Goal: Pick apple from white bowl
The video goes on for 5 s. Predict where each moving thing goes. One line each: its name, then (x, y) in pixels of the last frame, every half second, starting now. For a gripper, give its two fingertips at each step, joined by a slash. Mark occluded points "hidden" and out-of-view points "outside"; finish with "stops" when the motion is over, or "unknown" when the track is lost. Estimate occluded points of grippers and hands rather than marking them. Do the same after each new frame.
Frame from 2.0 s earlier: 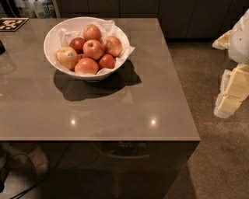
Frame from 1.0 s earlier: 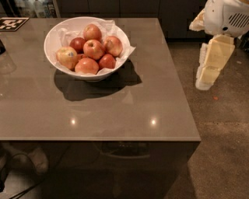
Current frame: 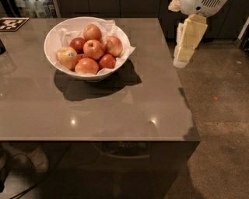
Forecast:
robot gripper: (180, 65)/(170, 8) (152, 57)/(143, 4) (136, 56)/(126, 6) (127, 56)/(117, 7) (114, 56)/(103, 10) (101, 56)/(90, 13) (96, 58)/(86, 17) (97, 63)/(87, 22) (97, 67)/(88, 27) (96, 68)/(87, 31) (94, 65)/(87, 35)

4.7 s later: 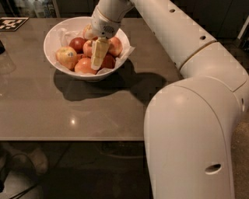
red-yellow apple: (93, 50) (93, 50) (93, 50) (95, 48) (99, 43) (104, 38) (106, 43) (107, 50) (107, 54) stops
robot gripper: (95, 68)/(86, 33) (94, 64)/(87, 36) (92, 60)/(88, 38) (93, 56)/(90, 38) (97, 50)/(94, 33) (101, 43)/(99, 28) (103, 46)/(102, 31) (103, 52)/(102, 37) (102, 54)/(102, 40) stops

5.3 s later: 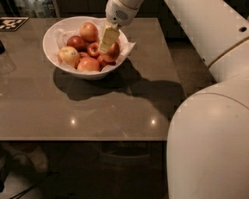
red-yellow apple: (109, 52) (107, 59) (107, 61) (107, 61) (107, 61) (107, 61) (107, 61) (105, 61) (99, 62) (95, 60) (94, 55)
robot gripper: (103, 52)/(102, 42) (104, 57)/(106, 35) (102, 61)/(108, 36) (97, 67)/(107, 40) (94, 71)/(106, 43) (92, 73)/(104, 45) (91, 77)/(102, 47) (93, 76)/(100, 49) (93, 75)/(99, 53) (94, 73)/(97, 54) (93, 69)/(96, 49)

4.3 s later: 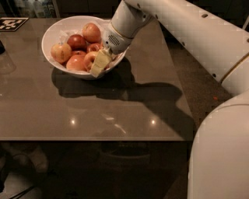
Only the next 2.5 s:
red-yellow apple: (95, 62) (95, 57) (94, 52) (92, 43) (89, 26) (87, 14)
robot gripper: (94, 75)/(97, 55) (93, 70)/(97, 51) (93, 66)/(96, 46) (92, 57)/(94, 38) (89, 41)/(91, 23) (88, 31)/(89, 13)

